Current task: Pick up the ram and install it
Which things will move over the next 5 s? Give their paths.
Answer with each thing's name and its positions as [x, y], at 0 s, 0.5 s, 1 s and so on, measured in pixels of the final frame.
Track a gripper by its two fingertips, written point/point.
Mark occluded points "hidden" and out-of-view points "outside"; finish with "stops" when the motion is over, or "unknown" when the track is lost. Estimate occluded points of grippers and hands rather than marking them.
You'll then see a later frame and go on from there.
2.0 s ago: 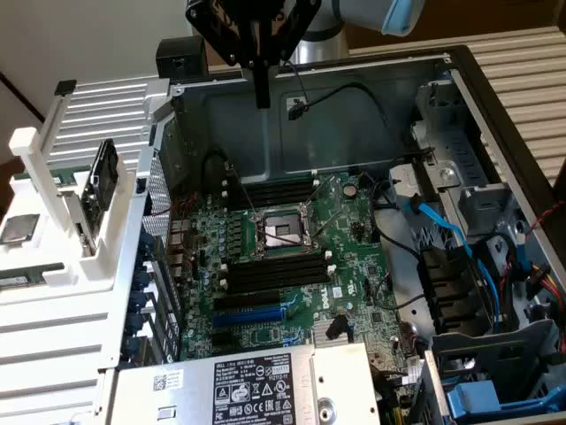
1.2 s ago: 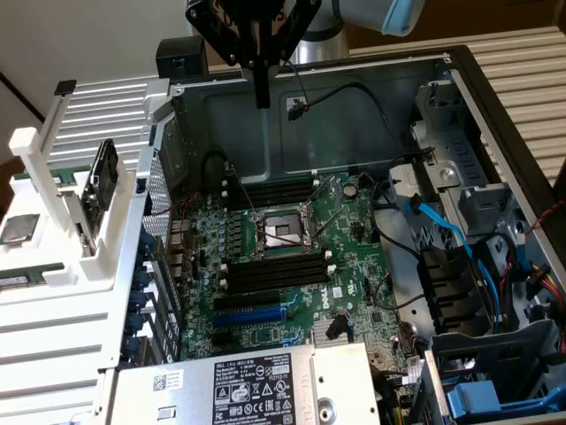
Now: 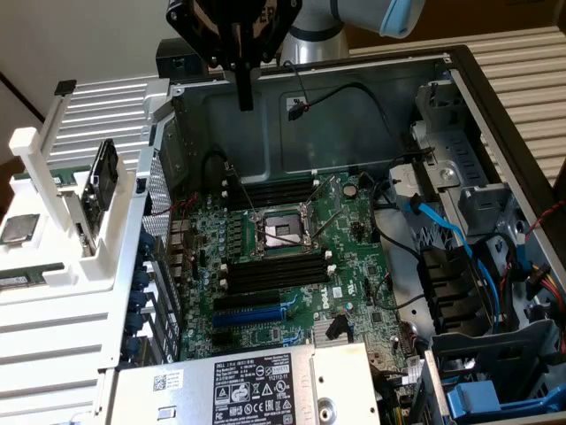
black two-finger gripper: [244, 111]/[250, 110] [222, 113]/[228, 112] [202, 116]/[209, 115] [178, 118]/[185, 117] [156, 120]/[163, 119] [135, 122]/[142, 121] [114, 125]/[120, 123] outside outside outside outside

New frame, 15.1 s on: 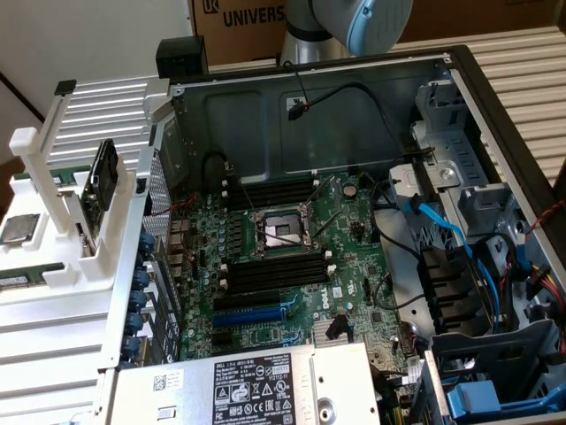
black two-finger gripper: outside outside outside outside outside outside outside outside [0, 227]/[3, 222] [3, 237]/[5, 232] [6, 245]/[9, 241]

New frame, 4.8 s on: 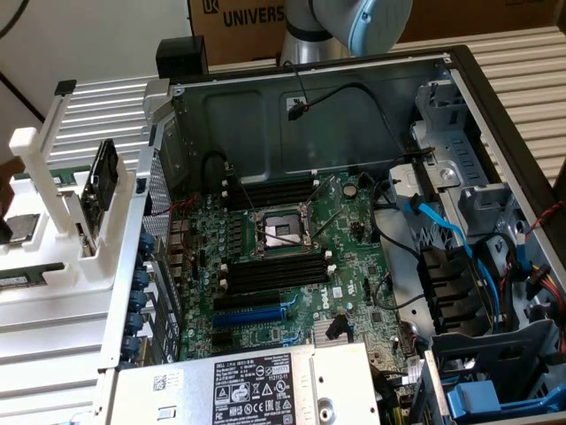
black two-finger gripper: [4, 243]/[7, 238] [9, 249]/[12, 244] [14, 254]/[17, 250] [18, 259]/[20, 254] [19, 259]/[22, 255] [19, 259]/[22, 255] [19, 259]/[22, 255] [19, 261]/[23, 254] [18, 264]/[24, 252] [18, 267]/[25, 252] [20, 271]/[27, 256]

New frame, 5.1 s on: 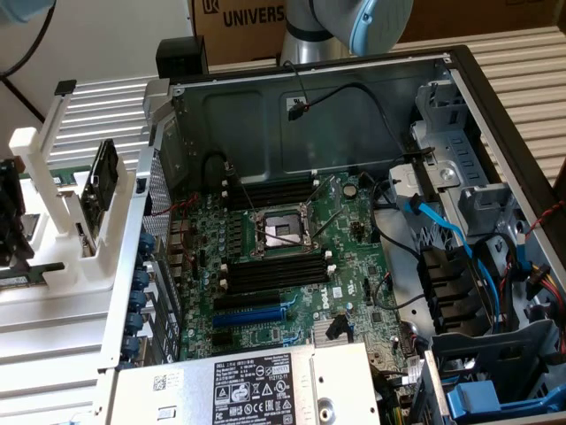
black two-finger gripper: [20, 272]/[27, 257] [23, 276]/[30, 261] [25, 279]/[32, 264] [26, 280]/[32, 265] [27, 280]/[33, 265] [27, 279]/[33, 265] [28, 277]/[32, 268] stops

